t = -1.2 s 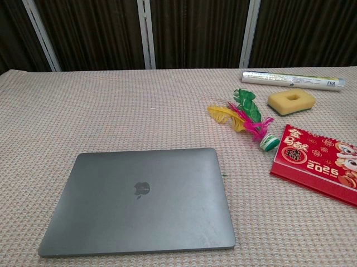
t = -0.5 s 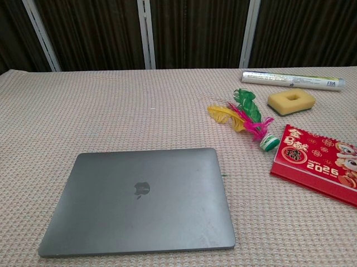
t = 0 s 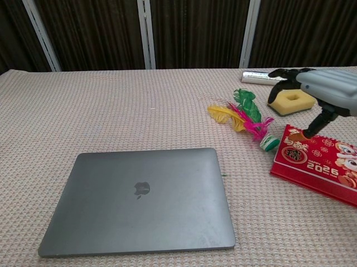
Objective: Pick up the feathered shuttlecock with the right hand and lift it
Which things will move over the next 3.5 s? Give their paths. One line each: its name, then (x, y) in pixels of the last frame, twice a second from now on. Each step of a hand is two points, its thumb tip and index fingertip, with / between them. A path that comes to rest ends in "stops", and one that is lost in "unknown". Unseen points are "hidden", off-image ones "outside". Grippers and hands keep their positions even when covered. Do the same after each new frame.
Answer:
colorful feathered shuttlecock: (247, 119) (247, 119) (247, 119) (247, 121) (247, 118) (261, 106) (285, 101) (293, 104)
five-fingered robot hand: (289, 138)/(269, 102) (257, 126)/(239, 96) (240, 127)/(226, 98) (238, 133)/(228, 108) (239, 128)/(233, 109) (254, 107)/(256, 93) (297, 90)/(308, 86) (330, 86)/(344, 83)

